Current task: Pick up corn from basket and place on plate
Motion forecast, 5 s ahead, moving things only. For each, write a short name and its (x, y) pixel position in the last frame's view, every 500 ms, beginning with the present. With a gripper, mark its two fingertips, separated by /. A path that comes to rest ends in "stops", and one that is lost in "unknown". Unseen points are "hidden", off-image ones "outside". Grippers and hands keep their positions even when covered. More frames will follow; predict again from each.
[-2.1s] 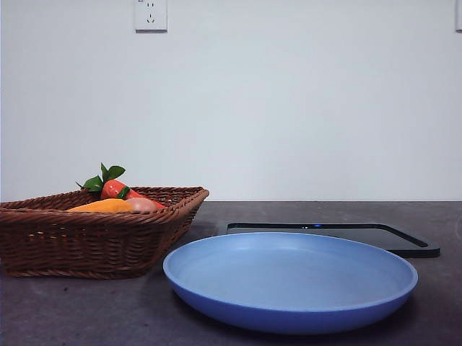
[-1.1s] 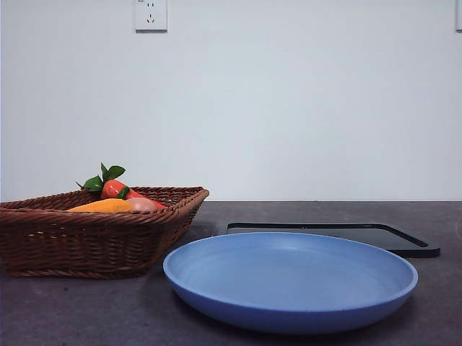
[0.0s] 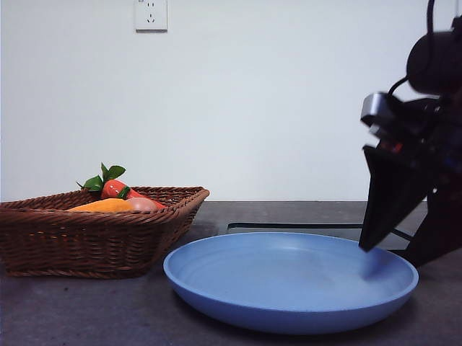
blue plate: (290, 283) (290, 281) (303, 243) (336, 149) (348, 139) (348, 140) (334, 168) (281, 162) (282, 168) (295, 169) (311, 189)
orange corn cob: (98, 214) (98, 214) (98, 214) (98, 214) (98, 214) (104, 213) (144, 109) (243, 116) (265, 148) (307, 157) (321, 182)
left gripper: outside outside outside (51, 165)/(102, 156) (79, 223)/(125, 221) (79, 224)/(112, 222) (136, 111)/(178, 112) (232, 119)/(283, 112) (249, 138)/(308, 127) (270, 84)/(317, 42) (269, 40)/(311, 0)
right gripper: (363, 249)/(399, 267) (372, 270)/(385, 274) (384, 224)/(396, 228) (412, 129)/(424, 134) (427, 118)/(438, 124) (426, 119)/(438, 125) (411, 150)/(422, 154) (360, 165)/(370, 169) (362, 167)/(372, 171) (373, 165)/(383, 170) (379, 186)/(387, 190)

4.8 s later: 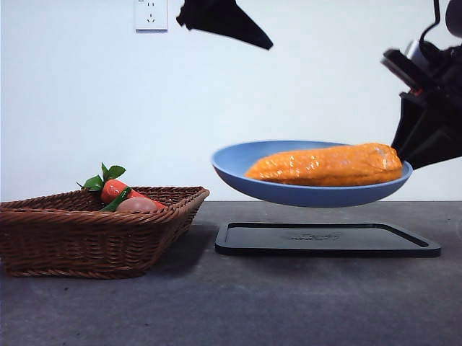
blue plate: (312, 174) (309, 206) (308, 222) (308, 227) stops
orange corn cob: (325, 167) (316, 201) (315, 213) (315, 218) stops
left gripper: (271, 48)/(314, 0) (266, 31)/(307, 0) (265, 32)/(306, 0) (265, 32)/(306, 0) (273, 18)/(313, 0) (283, 5)/(321, 0) outside outside outside outside outside
right gripper: (386, 170)/(395, 174) (370, 205)/(378, 209) (364, 212)/(379, 228) (388, 153)/(410, 171) (430, 62)/(450, 81) (432, 27)/(461, 49) (410, 13)/(451, 14) outside outside outside outside

